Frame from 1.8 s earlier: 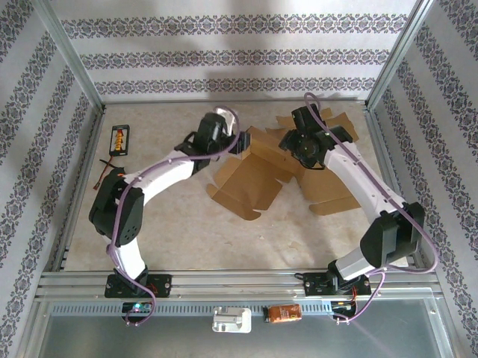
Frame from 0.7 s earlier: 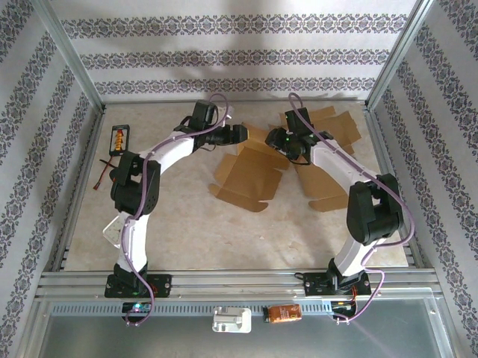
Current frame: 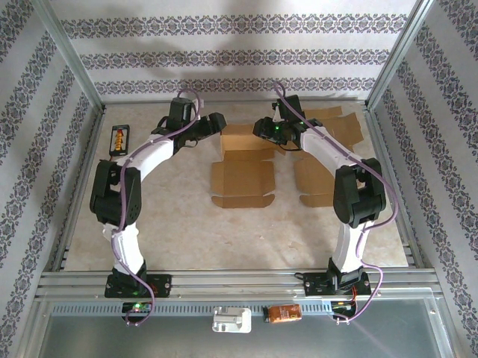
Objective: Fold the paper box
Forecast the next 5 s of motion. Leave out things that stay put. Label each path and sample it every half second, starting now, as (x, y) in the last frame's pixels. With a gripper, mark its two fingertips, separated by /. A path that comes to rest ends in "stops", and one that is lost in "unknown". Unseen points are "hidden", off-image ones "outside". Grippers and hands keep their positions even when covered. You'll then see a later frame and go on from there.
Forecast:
robot's left gripper: (212, 129)/(225, 123) (219, 133)/(226, 128) (219, 132)/(227, 128) (219, 132)/(226, 128) (219, 132)/(226, 128) (219, 132)/(226, 128) (218, 131)/(226, 127) (219, 131)/(226, 127) (219, 130)/(227, 126) stops
robot's right gripper: (256, 131)/(264, 135) (251, 129)/(260, 134) (266, 142)/(281, 149) (261, 150)/(278, 158) (256, 146)/(273, 153) (256, 143)/(264, 147) (251, 148)/(260, 152) (275, 140)/(296, 145) (269, 138)/(285, 139) (270, 139)/(278, 142) (275, 139)/(276, 140)

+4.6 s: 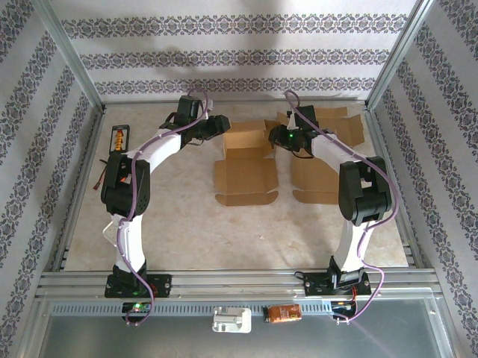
brown cardboard box: (246, 163) (246, 163) (242, 162) (239, 162) (238, 163) (238, 161) (237, 159) (238, 157) (234, 158) (231, 158) (229, 161)
robot's left gripper: (222, 130)/(230, 126) (222, 130)/(230, 127) (220, 128)/(229, 125) (205, 126)/(226, 122) (226, 149)/(237, 148) (255, 183)/(262, 183) (255, 180)/(258, 180) (258, 179)/(260, 179) (241, 168)/(253, 168) (191, 120)/(204, 113) (207, 134)/(219, 128)
robot's right gripper: (271, 138)/(277, 141) (275, 139)/(275, 139) (272, 139)/(272, 139) (268, 139)/(268, 139) (270, 142)/(270, 142) (269, 142)/(270, 142) (267, 146)/(267, 146) (261, 149)/(261, 149) (260, 150)/(260, 150) stops

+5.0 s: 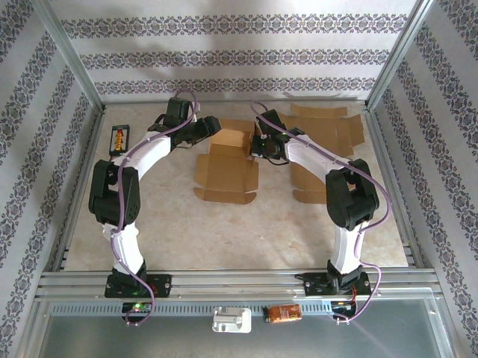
brown cardboard box: (229, 161) (233, 161) (233, 161) (233, 161) (234, 160) (238, 157) (241, 156) (243, 157) (243, 156) stops
robot's left gripper: (207, 134)/(219, 128) (211, 133)/(219, 128) (211, 133)/(220, 127) (211, 132)/(220, 127) (213, 130)/(222, 126) (213, 130)/(222, 126) (211, 132)/(224, 125) (197, 124)/(214, 115) (208, 132)/(219, 127) stops
robot's right gripper: (257, 151)/(257, 151) (246, 149)/(255, 151) (267, 138)/(282, 138) (258, 152)/(268, 144) (253, 147)/(260, 139) (254, 139)/(259, 132) (251, 131)/(252, 130) (249, 130)/(249, 130) (244, 134)/(247, 130) (238, 127)/(239, 125) (236, 125)/(236, 125)

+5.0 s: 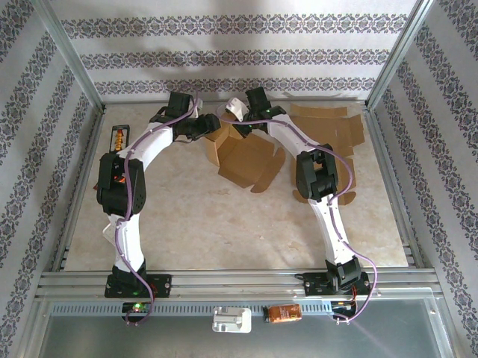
robot's left gripper: (208, 132)/(219, 127) (174, 128)/(192, 118) (154, 150)/(174, 140) (169, 155)/(190, 150) (201, 137)/(218, 134) (211, 131)/(224, 129) (223, 128)/(223, 128) (225, 131)/(225, 131) stops
robot's right gripper: (236, 125)/(236, 125) (245, 115)/(245, 115) (228, 161)/(226, 161) (228, 163)/(221, 151) (264, 124)/(281, 122) (260, 131)/(276, 133) (268, 125)/(288, 127) (269, 112)/(288, 103) (254, 127)/(264, 109) (261, 117)/(274, 99) (261, 117)/(267, 110)

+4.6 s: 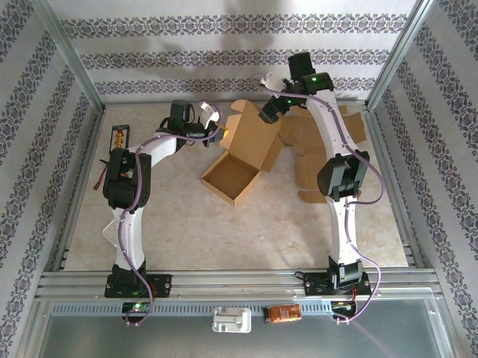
brown cardboard box: (246, 151) (248, 153) (250, 156) (252, 158) (246, 154) (240, 150) (235, 146) (235, 146) (235, 146) (231, 153) (229, 153)
robot's left gripper: (227, 131)/(227, 131) (227, 131)/(227, 131) (226, 127)/(228, 130) (218, 129)/(225, 135) (199, 118)/(209, 123) (190, 130)/(202, 133) (182, 120)/(192, 119) (187, 126)/(197, 119) (199, 132)/(209, 123) (186, 140)/(200, 150) (190, 140)/(203, 161)
robot's right gripper: (262, 115)/(275, 97) (261, 118)/(265, 112) (257, 119)/(258, 118) (253, 118)/(253, 118) (242, 111)/(242, 111) (236, 143)/(236, 136) (248, 114)/(263, 97) (272, 115)/(284, 125) (263, 123)/(275, 135) (288, 134)/(305, 132) (266, 151)/(273, 133)

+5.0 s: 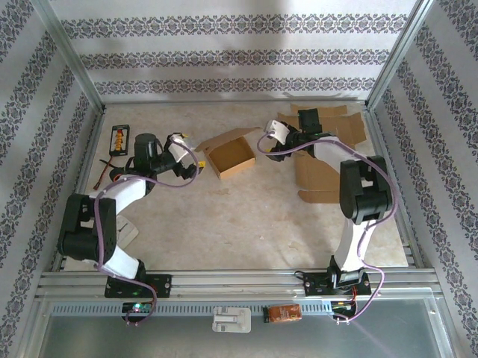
robot's left gripper: (190, 140)/(204, 162) (187, 143)/(203, 164) (186, 145)/(202, 163) (190, 144)/(201, 155) (198, 140)/(198, 140) (200, 135)/(200, 135) (206, 136)/(206, 136) (208, 151)/(208, 151) (205, 175)/(213, 176) (195, 175)/(206, 176) (170, 152)/(179, 147)
robot's right gripper: (266, 151)/(273, 133) (255, 128)/(258, 121) (250, 126)/(250, 125) (249, 128)/(249, 127) (249, 126)/(249, 126) (249, 126)/(249, 126) (247, 130)/(247, 130) (248, 142)/(248, 142) (248, 158)/(248, 158) (246, 172)/(256, 171) (257, 149)/(273, 151)

